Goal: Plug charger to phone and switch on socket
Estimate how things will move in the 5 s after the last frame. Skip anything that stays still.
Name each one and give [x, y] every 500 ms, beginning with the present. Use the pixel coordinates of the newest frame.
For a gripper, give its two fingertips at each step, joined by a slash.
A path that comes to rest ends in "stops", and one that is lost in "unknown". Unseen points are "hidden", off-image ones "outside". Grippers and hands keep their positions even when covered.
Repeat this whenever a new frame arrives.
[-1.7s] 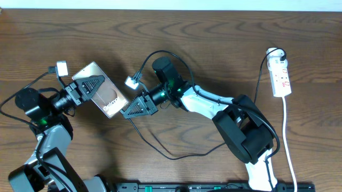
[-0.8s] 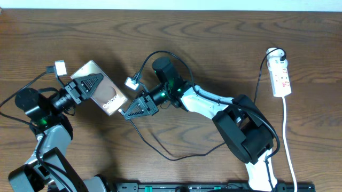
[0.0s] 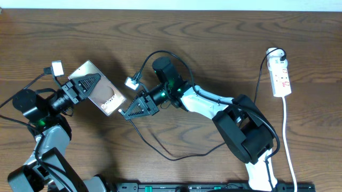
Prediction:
Galaxy smartphone: [97, 88] [98, 88] [99, 89] [99, 89] [98, 87] [98, 85] [99, 84] [96, 84] [92, 84] [95, 84] [97, 84]
robot's left gripper: [99, 76]/[99, 76] [101, 76]/[101, 76] [102, 77]/[102, 77] [102, 77]/[102, 77] [100, 74]/[100, 74] [99, 73]/[99, 73] [102, 72]/[102, 72] [99, 71]/[99, 71] [91, 71]/[91, 71] [96, 72]/[96, 72] [97, 72]/[97, 72]
robot's right gripper: [125, 117]/[125, 117] [125, 117]/[125, 117] [125, 117]/[125, 117] [125, 116]/[125, 116] [123, 114]/[123, 114] [122, 113]/[122, 113] stops

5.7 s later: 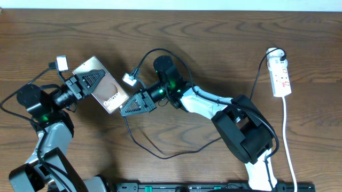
black charging cable: [203, 148] [203, 148] [204, 147] [206, 148] [211, 154] [216, 157] [224, 155] [232, 153] [233, 151] [232, 150] [229, 156]
robot's right gripper: [122, 113]/[122, 113] [123, 112]/[123, 112] [125, 110]/[125, 110] [126, 109]/[126, 109] [132, 108]/[132, 108] [152, 108]/[152, 108] [185, 96]/[185, 96] [189, 84]/[189, 84] [190, 80]/[190, 80] [191, 76]/[191, 76] [162, 96]/[162, 96]

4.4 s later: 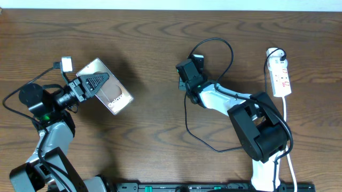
Galaxy smartphone: [105, 86] [105, 86] [105, 86] [105, 86] [104, 84] [105, 82] [107, 82] [107, 81] [107, 81] stops
black charging cable: [233, 149] [229, 155] [226, 161] [223, 164] [219, 159] [216, 155] [215, 155] [215, 154] stops
robot's left gripper: [107, 75]/[107, 75] [107, 75]/[107, 75] [107, 75]/[107, 75] [107, 75]/[107, 75] [105, 73]/[105, 72] [107, 71]/[107, 71] [109, 71]/[109, 70] [109, 71]/[109, 70] [108, 70]/[108, 70] stops
robot's right gripper: [191, 76]/[191, 76] [171, 86]/[171, 86] [146, 119]/[146, 119] [145, 119]/[145, 119] [139, 113]/[139, 113] [134, 106]/[134, 106] [134, 106]/[134, 106] [134, 106]/[134, 106] [134, 104]/[134, 104] [133, 103]/[133, 103] [132, 101]/[132, 101]

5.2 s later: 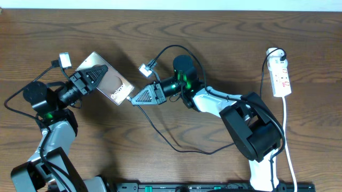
black charging cable: [214, 152] [214, 152] [214, 153] [214, 153] [216, 157] [226, 160] [236, 163] stops
robot's right gripper: [132, 101]/[132, 101] [132, 101]/[132, 101] [132, 100]/[132, 100] [132, 101]/[132, 101] [135, 104]/[135, 104] [150, 102]/[150, 102] [190, 92]/[190, 92] [193, 86]/[213, 84] [187, 97]/[211, 99] [189, 94]/[203, 96] [197, 95]/[197, 95]

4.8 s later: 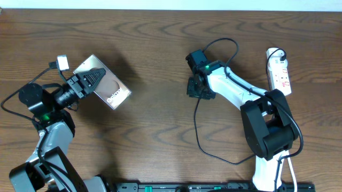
Galaxy smartphone: [103, 82] [103, 82] [103, 82] [104, 82] [108, 83] stops
black charging cable: [239, 163] [237, 163] [229, 160] [221, 158] [217, 157] stops
robot's left gripper: [104, 71]/[104, 71] [104, 71]/[104, 71] [104, 71]/[104, 71] [104, 71]/[104, 71] [113, 72]/[113, 72] stops
robot's right gripper: [194, 94]/[200, 95] [185, 96]/[185, 96] [153, 104]/[153, 104] [141, 113]/[141, 113] [138, 108]/[138, 108] stops

